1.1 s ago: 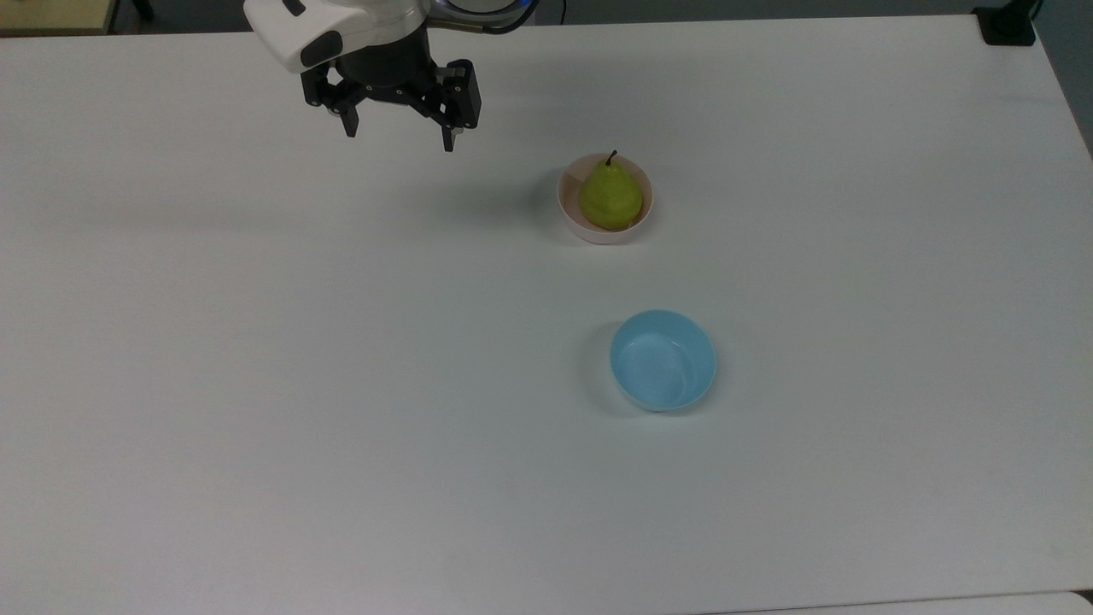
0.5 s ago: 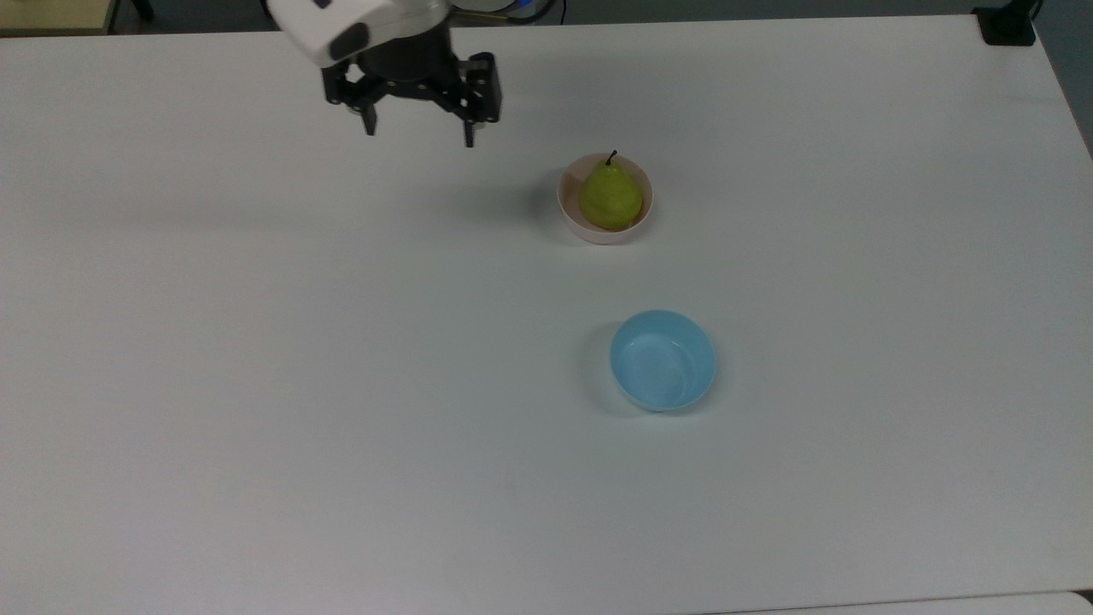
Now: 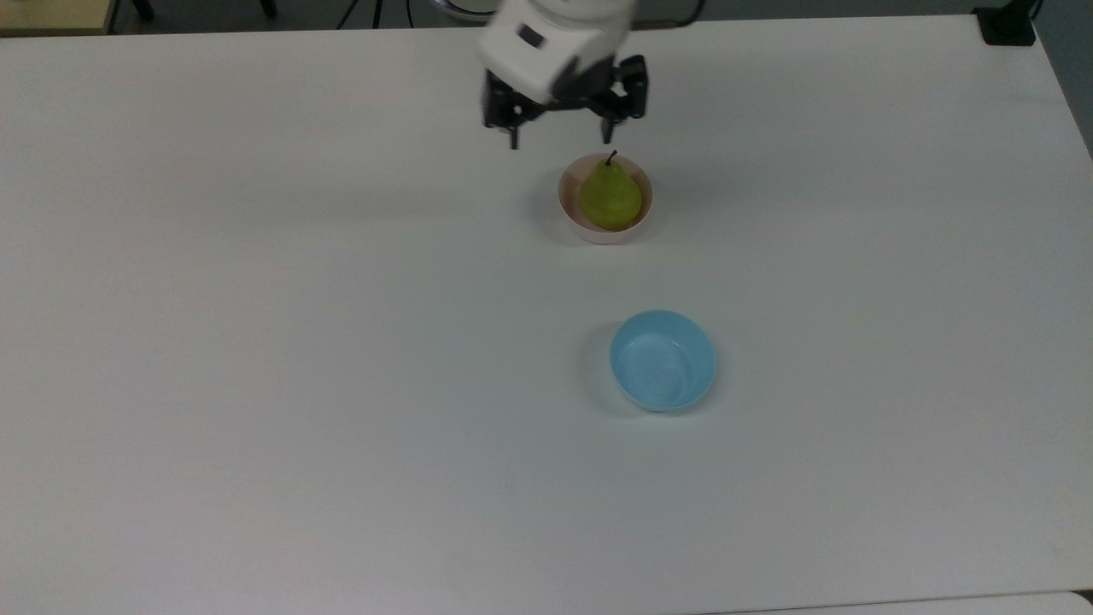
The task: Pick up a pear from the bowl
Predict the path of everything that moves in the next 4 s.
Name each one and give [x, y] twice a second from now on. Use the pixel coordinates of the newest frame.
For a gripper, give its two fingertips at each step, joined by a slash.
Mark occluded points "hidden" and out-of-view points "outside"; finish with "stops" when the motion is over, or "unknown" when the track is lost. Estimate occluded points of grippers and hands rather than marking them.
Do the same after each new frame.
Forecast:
green pear: [611, 195] [611, 195] [612, 195] [620, 193] [622, 185] [536, 180] [460, 212] [444, 249] [446, 260]
gripper: [518, 140]/[602, 135] [569, 167]/[641, 157] [573, 188]/[638, 171] [594, 209]/[646, 195] [597, 207]/[646, 194] [525, 180]/[583, 172] [408, 220]/[467, 218] [421, 259]/[479, 256] [409, 255]/[484, 255]

